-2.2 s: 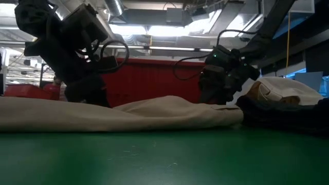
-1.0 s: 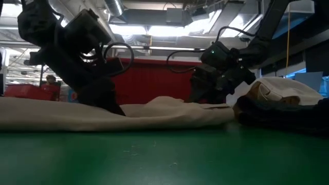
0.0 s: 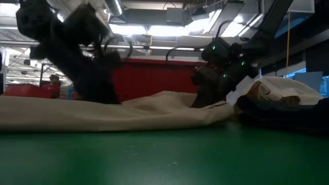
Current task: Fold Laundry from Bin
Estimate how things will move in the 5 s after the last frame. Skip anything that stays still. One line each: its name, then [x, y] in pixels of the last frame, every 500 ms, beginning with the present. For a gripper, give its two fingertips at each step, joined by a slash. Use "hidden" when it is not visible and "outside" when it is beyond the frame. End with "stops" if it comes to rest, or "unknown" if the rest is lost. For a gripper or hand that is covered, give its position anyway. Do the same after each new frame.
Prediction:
khaki trousers: [112, 115] [126, 110] [121, 103] [111, 102] [105, 103] [93, 104] [87, 102] [86, 101] [76, 103] [66, 104] [62, 104]
left gripper: [126, 112]/[116, 112] [131, 112]/[121, 112] [143, 114]/[133, 113] [124, 112]/[114, 112] [98, 110]/[88, 110] [106, 110]/[92, 111] [93, 107]/[85, 106] [61, 106]/[48, 104] [59, 78]/[50, 77] [56, 49]/[52, 49] [57, 55]/[50, 53]
right gripper: [190, 107]/[198, 108] [205, 100]/[210, 100] [184, 72]/[190, 72] [171, 64]/[175, 65] [162, 67]/[166, 68] [129, 58]/[133, 61] [118, 54]/[122, 57] [117, 47]/[121, 53] [111, 40]/[115, 52] [105, 33]/[109, 51] [106, 43]/[110, 58]

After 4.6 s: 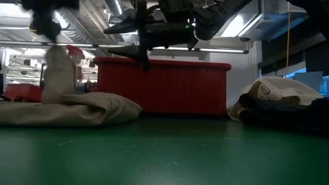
khaki trousers: [64, 104] [62, 104] [60, 104] [58, 104] [58, 105] [54, 92] [53, 90] [51, 88] [49, 84] [47, 86] [45, 90]
left gripper: [56, 44]/[52, 43] [57, 57]/[49, 55] [59, 71]/[46, 67] [60, 85]/[42, 79] [54, 98]/[36, 97] [48, 62]/[44, 63] [47, 58]/[43, 60] [46, 55]/[41, 56] [51, 45]/[47, 46] [47, 38]/[42, 39] [38, 36]/[33, 37]
right gripper: [103, 32]/[107, 50] [106, 46]/[111, 61] [109, 60]/[114, 71] [111, 72]/[118, 80] [111, 72]/[117, 80] [112, 73]/[118, 80] [91, 48]/[99, 63] [71, 23]/[81, 45] [41, 59]/[61, 75] [40, 96]/[60, 104] [50, 110]/[63, 116]

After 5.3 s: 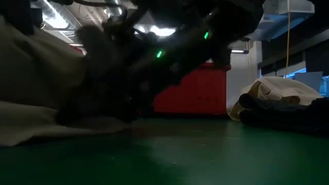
khaki trousers: [44, 92] [45, 104] [46, 116] [58, 118] [72, 118] [87, 118] [91, 119] [90, 120] [80, 122] [69, 122] [66, 120]
left gripper: [33, 34]/[27, 35] outside outside outside outside outside outside outside [0, 88]/[0, 88] [0, 92]/[0, 90] outside
right gripper: [56, 118]/[66, 123] [46, 101]/[57, 110] [37, 83]/[48, 96] [56, 70]/[67, 85] [82, 59]/[92, 75] [108, 48]/[117, 65] [109, 24]/[121, 57] [120, 59]/[133, 78] [123, 106]/[129, 110] [122, 121]/[128, 123] [113, 120]/[119, 122]

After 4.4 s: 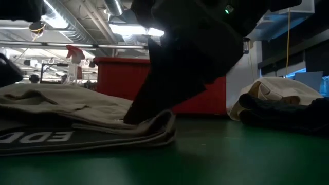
khaki trousers: [69, 122] [67, 120] [64, 118] [67, 118] [69, 118] [62, 118] [58, 118] [57, 118] [58, 119] [62, 119] [63, 119]
right gripper: [123, 121]/[130, 123] [114, 120]/[121, 122] [105, 119]/[112, 121] [128, 113]/[135, 117] [146, 110]/[153, 117] [110, 129]/[117, 132] [87, 132]/[98, 136] [77, 133]/[90, 138] stops

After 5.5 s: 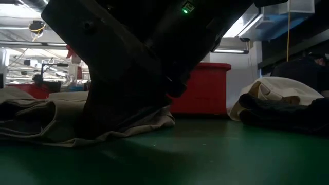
khaki trousers: [65, 119] [64, 118] [68, 118] [74, 119] [94, 124] [117, 129] [136, 133] stops
left gripper: outside outside outside outside outside outside outside outside outside [92, 19]/[88, 38] [116, 56]/[107, 68]
right gripper: [76, 133]/[89, 139] [72, 138]/[87, 143] [83, 140]/[95, 146] [67, 45]/[75, 49] [101, 21]/[107, 24] [148, 20]/[154, 23] [185, 22]/[190, 25] [182, 35]/[186, 37] [178, 48]/[182, 49] [192, 55]/[195, 55] [226, 69]/[231, 66]

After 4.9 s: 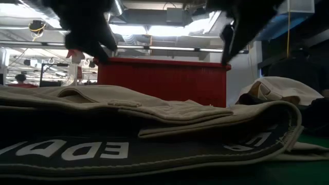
khaki trousers: [136, 133] [136, 133] [139, 133] [151, 129] [159, 128] [168, 127] [183, 116] [198, 105] [225, 86] [247, 70] [256, 62]
left gripper: [116, 50]/[107, 63] [118, 82]/[107, 87] [119, 103]/[106, 104] [123, 106]/[112, 107] [133, 98]/[125, 98] [149, 83]/[141, 84] [168, 65]/[159, 67] [187, 47]/[177, 50] [205, 27]/[196, 32] [218, 11]/[211, 17] outside
right gripper: [223, 65]/[226, 63] [238, 85]/[249, 80] [240, 94]/[251, 95] [238, 94]/[245, 98] [220, 70]/[224, 83] [208, 48]/[210, 66] [220, 47]/[223, 58] [231, 46]/[237, 50] outside outside outside

